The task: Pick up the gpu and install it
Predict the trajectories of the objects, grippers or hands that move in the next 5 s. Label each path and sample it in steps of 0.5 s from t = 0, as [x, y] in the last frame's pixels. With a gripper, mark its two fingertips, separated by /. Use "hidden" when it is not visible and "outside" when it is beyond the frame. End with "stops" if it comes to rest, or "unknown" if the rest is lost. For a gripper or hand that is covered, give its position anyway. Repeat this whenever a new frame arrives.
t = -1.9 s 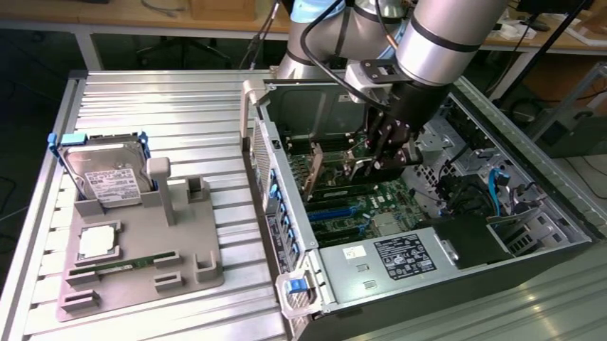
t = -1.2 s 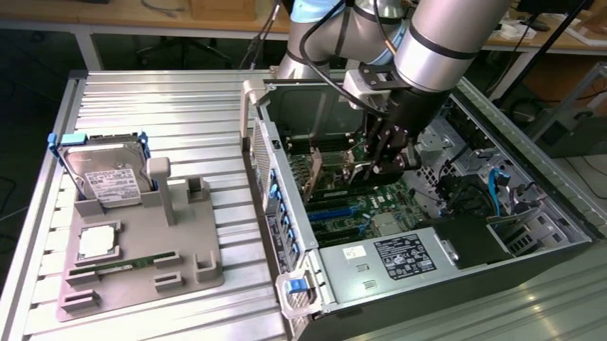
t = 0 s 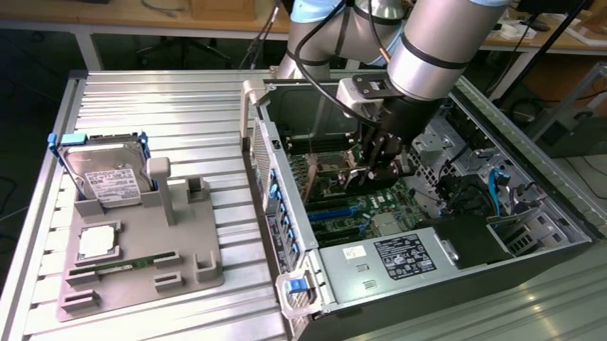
graphics card with metal bracket: [348, 178] [345, 180] [342, 182] [339, 184] [336, 186] [335, 187] stops
gripper: [361, 171]/[365, 180] [359, 173]/[363, 182] [355, 175]/[359, 183] [352, 177]/[356, 185] [350, 178]/[354, 187] [348, 180]/[352, 189] stops

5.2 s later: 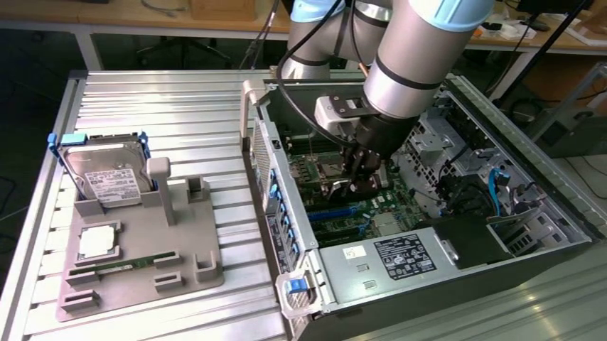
gripper: [345, 183]/[348, 192] [344, 185]/[348, 194] [343, 186]/[347, 195] [343, 188]/[347, 196] [342, 190]/[346, 198] [342, 191]/[346, 199] [342, 192]/[345, 200] stops

